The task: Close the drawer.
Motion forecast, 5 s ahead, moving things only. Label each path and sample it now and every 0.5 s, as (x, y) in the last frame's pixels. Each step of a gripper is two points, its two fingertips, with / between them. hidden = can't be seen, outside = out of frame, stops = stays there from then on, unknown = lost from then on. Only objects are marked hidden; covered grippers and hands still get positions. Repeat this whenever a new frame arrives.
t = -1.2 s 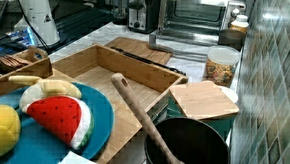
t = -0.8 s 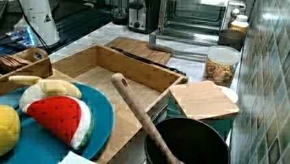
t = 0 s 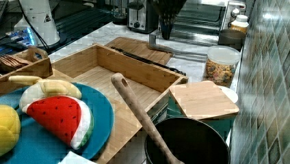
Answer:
wooden drawer with black handle: (118, 82) (118, 82) (118, 82) (118, 82) (112, 86) (99, 95) (85, 103) (77, 109) (68, 115) (64, 117) (64, 117)
black robot gripper: (165, 39)/(167, 39) (156, 53)/(159, 54) (150, 62)/(153, 63) (151, 62)/(154, 63) (152, 65)/(155, 66) (139, 73)/(141, 74) (126, 82)/(128, 82) (117, 86)/(120, 87) (108, 91)/(111, 92) (104, 93)/(107, 94) (104, 93)/(107, 94)

